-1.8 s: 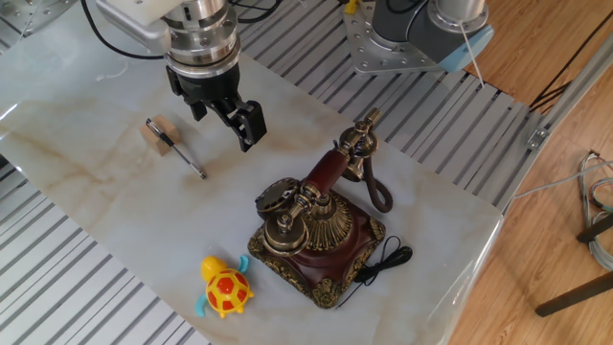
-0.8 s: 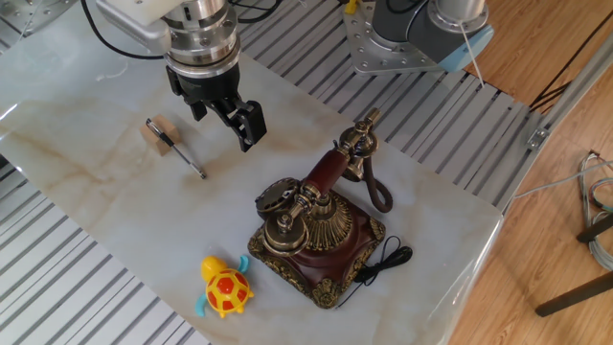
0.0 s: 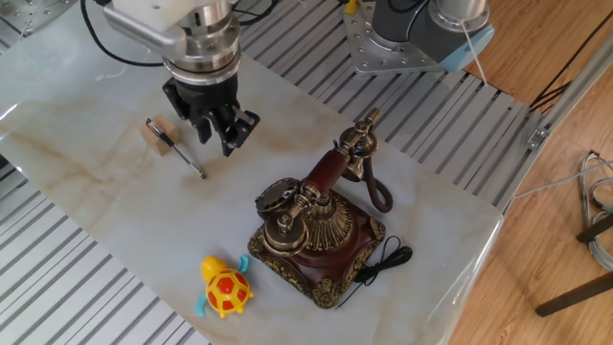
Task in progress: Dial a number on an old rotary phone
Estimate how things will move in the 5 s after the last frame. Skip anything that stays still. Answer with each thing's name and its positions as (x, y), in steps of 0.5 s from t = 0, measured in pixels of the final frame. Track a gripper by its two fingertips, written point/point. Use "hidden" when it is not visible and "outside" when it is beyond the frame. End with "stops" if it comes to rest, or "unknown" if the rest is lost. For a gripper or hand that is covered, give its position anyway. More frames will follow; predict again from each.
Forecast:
gripper: (228, 149)/(206, 138) (224, 156)/(196, 146) (222, 154)/(192, 145) (223, 152)/(193, 146) (230, 154)/(198, 148) (223, 141)/(191, 139) (220, 127)/(187, 126) (202, 122)/(169, 127) (193, 124)/(161, 131) (186, 133)/(155, 143) (186, 138)/(156, 149)

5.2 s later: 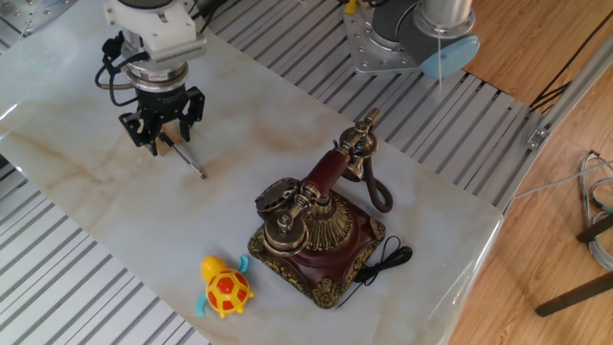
black and clear pen: (175, 149) (175, 149) (175, 149) (175, 149) (175, 149) (176, 149) (178, 148) (184, 145) (187, 141) (187, 135) (188, 129)
gripper: (184, 140)/(154, 152) (187, 142)/(158, 155) (189, 143)/(161, 158) (191, 142)/(165, 157) (191, 142)/(166, 156) (191, 142)/(166, 156) (179, 151)/(179, 151) (185, 149)/(184, 149) (190, 142)/(190, 143) (190, 134)/(190, 134) (188, 131)/(187, 131)

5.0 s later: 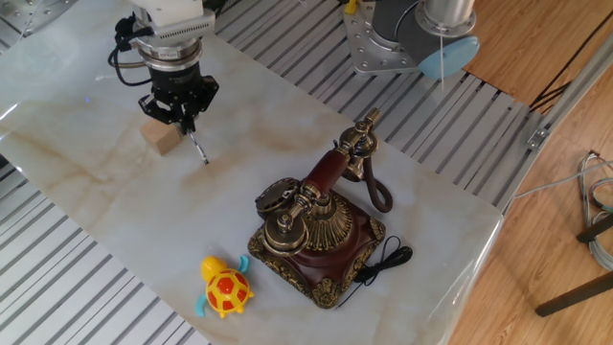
black and clear pen: (188, 129) (196, 129) (204, 128) (221, 129) (233, 131) (244, 134) (253, 140) (259, 147) (264, 152) (266, 154) (269, 157)
gripper: (187, 130)/(187, 131) (196, 130)/(196, 131) (203, 128)/(202, 129) (221, 130)/(220, 130) (233, 129)/(232, 129) (247, 133)/(246, 133) (253, 136)/(252, 136) (261, 147)/(261, 147) (264, 151)/(264, 151) (266, 152)/(265, 153) (269, 155)/(268, 155)

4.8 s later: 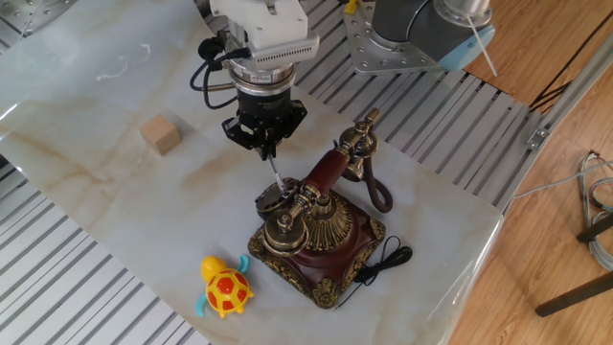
black and clear pen: (268, 156) (269, 158) (269, 158) (269, 159) (268, 160) (264, 164) (261, 168) (257, 170) (254, 172) (250, 173) (247, 173)
gripper: (268, 154)/(267, 154) (269, 156)/(268, 156) (269, 156)/(268, 157) (269, 157)/(268, 158) (268, 160)/(267, 161) (263, 163)/(262, 164) (259, 166)/(258, 166) (256, 169)/(255, 169) (252, 171)/(251, 172) stops

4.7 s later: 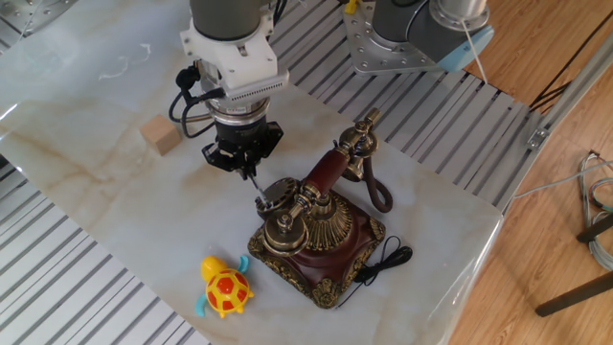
black and clear pen: (249, 173) (246, 173) (243, 172) (241, 171) (244, 167) (252, 161) (263, 157) (274, 155) (276, 154) stops
gripper: (248, 173)/(247, 174) (247, 173)/(246, 173) (243, 173)/(242, 174) (240, 173)/(239, 173) (241, 168)/(240, 168) (251, 162)/(250, 162) (261, 155)/(260, 155) (275, 155)/(274, 155) (278, 153)/(277, 153) (282, 151)/(281, 151) (285, 154)/(284, 154)

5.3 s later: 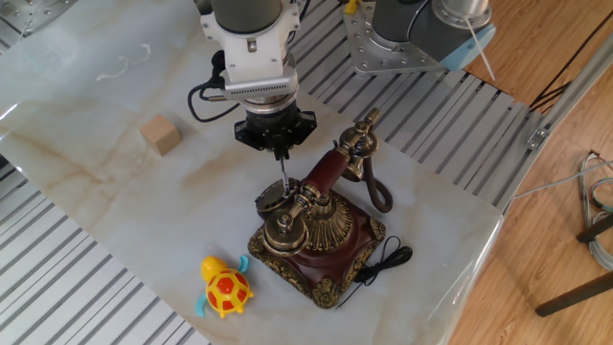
black and clear pen: (282, 156) (278, 159) (273, 161) (269, 161) (266, 159) (263, 156) (257, 151) (239, 136) (225, 123) (227, 117) (229, 111)
gripper: (284, 155)/(283, 155) (280, 158)/(279, 158) (275, 160)/(274, 160) (271, 161)/(271, 161) (270, 162)/(269, 162) (268, 161)/(267, 161) (262, 153)/(262, 153) (241, 136)/(240, 136) (223, 124)/(222, 124) (221, 113)/(221, 113) (231, 115)/(230, 114)

